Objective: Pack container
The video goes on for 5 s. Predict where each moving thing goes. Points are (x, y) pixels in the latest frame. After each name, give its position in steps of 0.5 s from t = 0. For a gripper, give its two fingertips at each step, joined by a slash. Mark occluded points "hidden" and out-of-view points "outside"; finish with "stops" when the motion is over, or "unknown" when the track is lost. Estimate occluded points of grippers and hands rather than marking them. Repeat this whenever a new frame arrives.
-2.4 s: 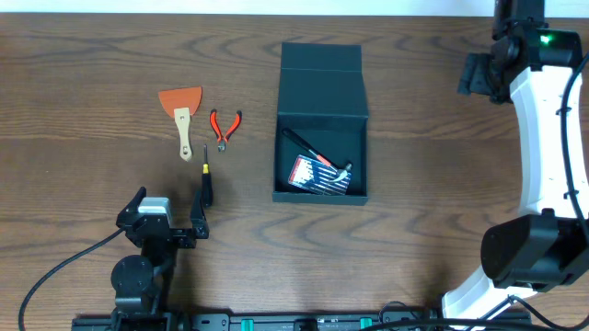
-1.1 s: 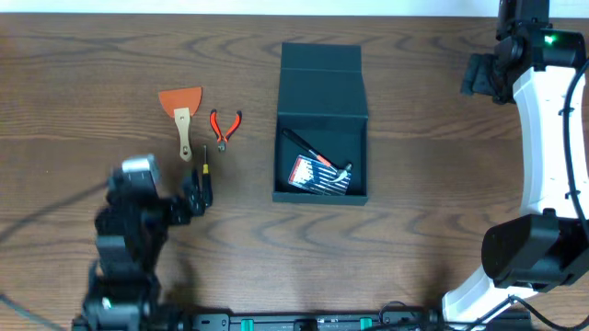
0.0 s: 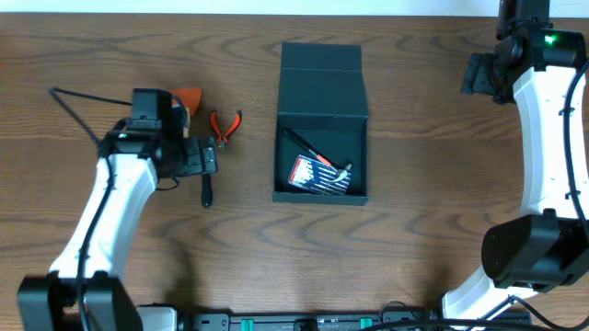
black and yellow screwdriver: (206, 177) (206, 177) (206, 177) (206, 177) (206, 177) (207, 177) (208, 179) (207, 169) (217, 139) (273, 123) (307, 143)
robot's left gripper: (169, 164)/(213, 159) (187, 175)/(230, 174) (186, 181)/(228, 178) (189, 188)/(227, 185) (199, 187)/(218, 185) (206, 188)/(211, 187) (206, 187)/(210, 187) (204, 178)/(207, 178) (214, 141)/(217, 141) (275, 130)/(277, 131) (309, 154)/(311, 156)

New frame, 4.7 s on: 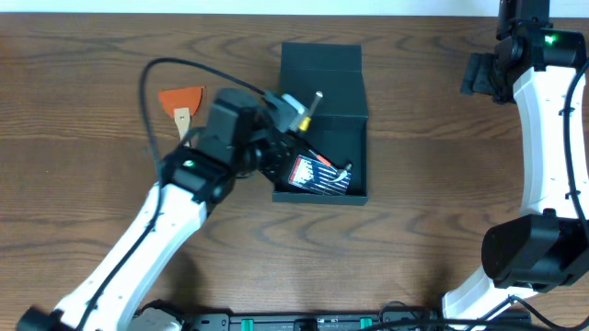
black and yellow screwdriver: (299, 129) (313, 153) (307, 156) (299, 154) (296, 154) (293, 154) (290, 152) stops
blue precision screwdriver set: (319, 176) (319, 176) (319, 176) (318, 176) (313, 177) (308, 177) stops
robot's left gripper: (297, 139)/(299, 140) (309, 159)/(311, 161) (300, 164)/(302, 165) (296, 161)/(298, 161) (292, 161)/(294, 162) (284, 156)/(302, 163) (287, 148)/(307, 156) (273, 105)/(297, 112) (192, 110)/(223, 111) (200, 130)/(230, 134) (220, 127)/(246, 136)

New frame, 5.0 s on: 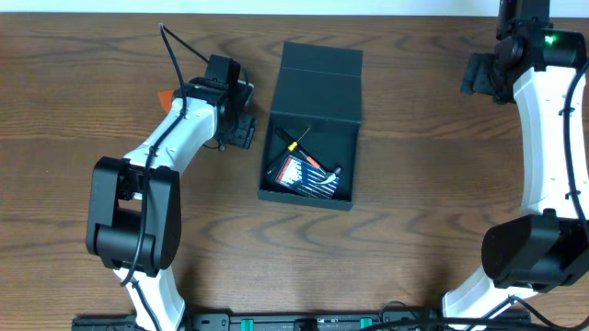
red-handled pliers: (225, 130) (225, 130) (226, 130) (227, 131) (230, 134) (230, 133) (226, 124) (227, 113) (256, 125) hidden hidden
robot's left gripper: (220, 127)/(246, 136) (223, 124)/(249, 134) (225, 130)/(250, 140) (231, 132)/(243, 138) (235, 135)/(238, 136) (236, 136)/(237, 136) (227, 119)/(228, 119) (226, 107)/(227, 107) (274, 129)/(275, 129) (306, 149)/(307, 150) (315, 171)/(315, 171)

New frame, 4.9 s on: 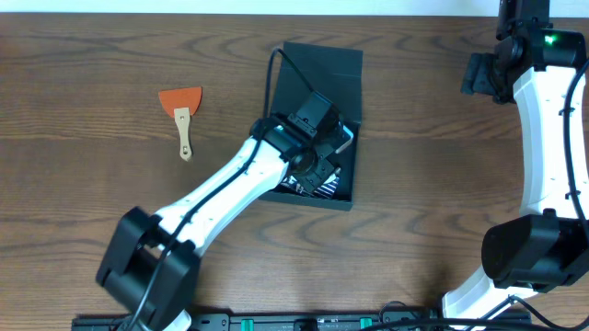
robot's left gripper: (315, 168)/(316, 169) (314, 175)/(315, 175) (314, 170)/(320, 177) (305, 164)/(327, 188) (307, 150)/(331, 174) (274, 108)/(305, 129) (198, 111)/(235, 115) (169, 115)/(205, 108) (167, 136)/(201, 130) (175, 145)/(205, 139) (176, 142)/(206, 136)

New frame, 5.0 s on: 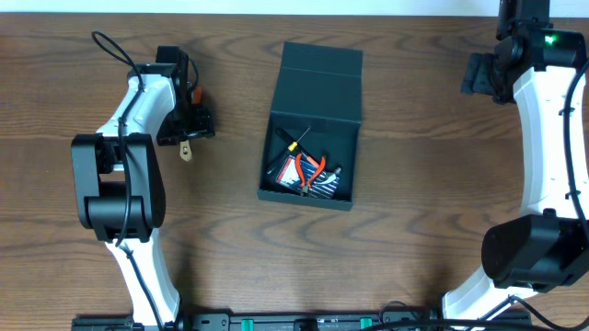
orange scraper with wooden handle: (181, 120) (181, 120) (184, 120) (185, 120) (185, 113) (218, 126) stops
robot's left gripper: (176, 142)/(206, 136) (177, 145)/(207, 140) (182, 144)/(201, 141) (190, 143)/(193, 142) (187, 134)/(190, 134) (176, 107)/(177, 107) (188, 108)/(193, 108) (204, 91)/(242, 111) (216, 116)/(245, 141) (225, 116)/(238, 151) (231, 109)/(238, 146)

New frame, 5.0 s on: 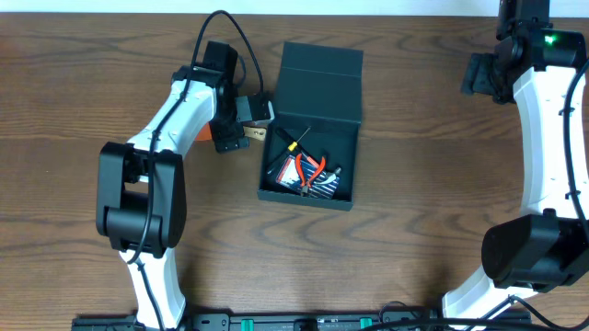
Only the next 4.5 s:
orange scraper with wooden handle: (223, 127) (224, 127) (225, 127) (224, 127) (221, 131) (213, 137) (193, 130) (190, 112) (187, 95) (234, 99)
robot's left gripper: (231, 109)/(238, 146) (234, 112)/(242, 148) (236, 113)/(244, 149) (237, 118)/(243, 152) (241, 133)/(242, 135) (234, 130)/(235, 132) (214, 120)/(215, 122) (208, 95)/(209, 97) (203, 77)/(205, 79) (253, 78)/(254, 80)

